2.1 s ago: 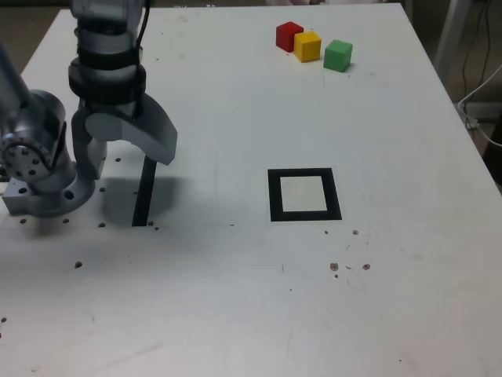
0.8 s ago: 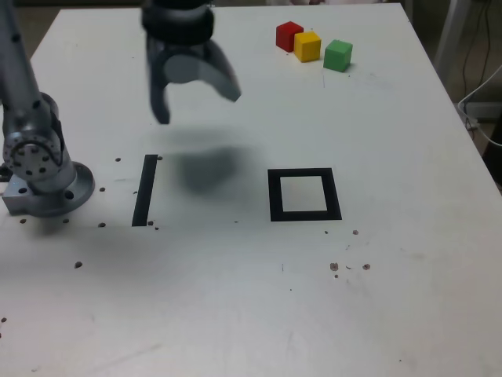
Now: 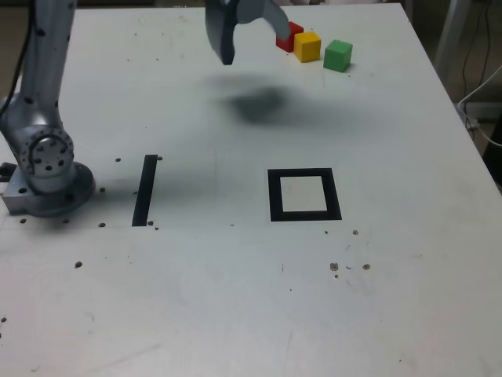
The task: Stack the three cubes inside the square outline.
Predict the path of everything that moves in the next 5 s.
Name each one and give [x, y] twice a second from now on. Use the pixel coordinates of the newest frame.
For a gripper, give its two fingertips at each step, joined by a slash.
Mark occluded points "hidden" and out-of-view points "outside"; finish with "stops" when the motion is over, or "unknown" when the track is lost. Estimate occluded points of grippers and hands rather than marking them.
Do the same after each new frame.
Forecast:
red cube: [289, 37] [289, 37] [289, 37] [289, 37] [289, 37] [288, 38] [283, 39] [286, 34] [293, 47] [282, 99] [287, 149]
gripper: [279, 56]/[227, 58] [291, 40]/[246, 43] [303, 33]/[261, 41] [313, 34]/[274, 46] [309, 39]/[275, 51] [285, 50]/[273, 54] [283, 49]/[273, 53] [290, 36]/[278, 39] [299, 51]/[283, 52] [284, 113]/[265, 110] [296, 158]/[275, 156]

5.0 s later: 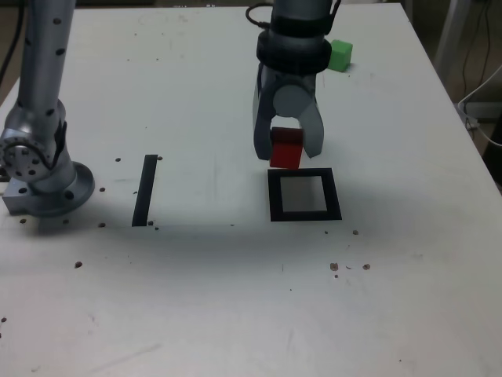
red cube: [286, 148] [297, 165] [298, 181] [301, 187] stops
gripper: [295, 156]/[275, 154] [306, 175]/[285, 173] [308, 189]/[288, 188] [345, 196]/[289, 193] [352, 183]/[284, 182] [327, 84]/[269, 90] [313, 61]/[264, 61] [328, 47]/[283, 52] [338, 29]/[294, 39] [335, 48]/[294, 55] [310, 56]/[295, 59]

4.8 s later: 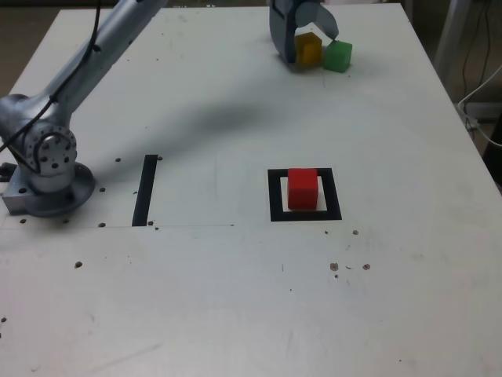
yellow cube: [308, 48] [305, 41] [302, 33] [299, 33] [290, 65] [292, 104] [295, 136] [301, 157] [302, 162] [304, 165] [306, 167]
gripper: [319, 56]/[295, 61] [308, 57]/[295, 59] [308, 44]/[295, 47] [308, 41]/[293, 42] [300, 73]/[281, 72] [303, 119]/[282, 118] [306, 149]/[285, 148] [313, 170]/[292, 169] [313, 173]/[292, 172] [318, 176]/[294, 175] [361, 182]/[289, 177]

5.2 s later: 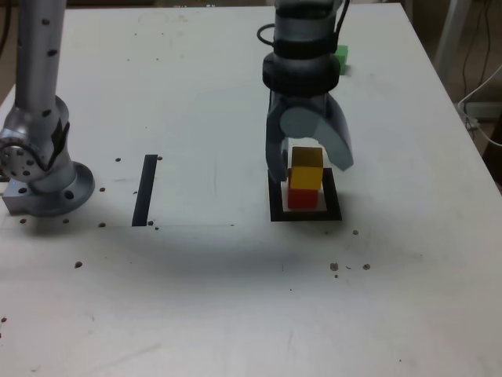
green cube: [335, 60] [335, 60] [335, 60] [335, 60] [335, 60] [335, 60] [332, 60] [328, 57] [327, 49] [311, 60] [299, 73]
gripper: [359, 175]/[287, 171] [331, 95]/[267, 99] [344, 61]/[286, 58] [360, 56]/[306, 51] [365, 61]/[315, 56] [360, 76]/[324, 71] [341, 73]/[324, 71] [340, 73]/[324, 70] [342, 60]/[325, 57] [329, 59]/[309, 57] [312, 93]/[289, 91]

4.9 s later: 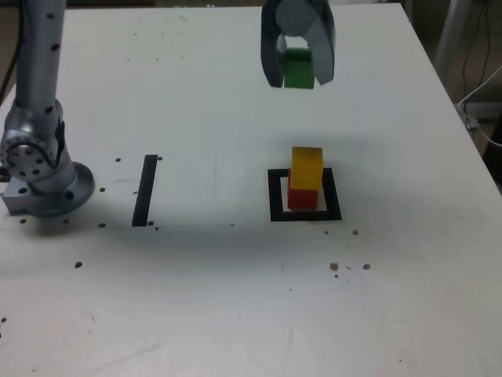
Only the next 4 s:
green cube: [299, 68] [301, 93] [304, 119] [307, 144] stops
gripper: [314, 85]/[291, 83] [311, 127]/[287, 124] [318, 151]/[293, 149] [326, 163]/[298, 161] [368, 170]/[290, 162] [337, 114]/[258, 116] [246, 140]/[172, 136] [209, 159]/[138, 153] [191, 177]/[122, 169]

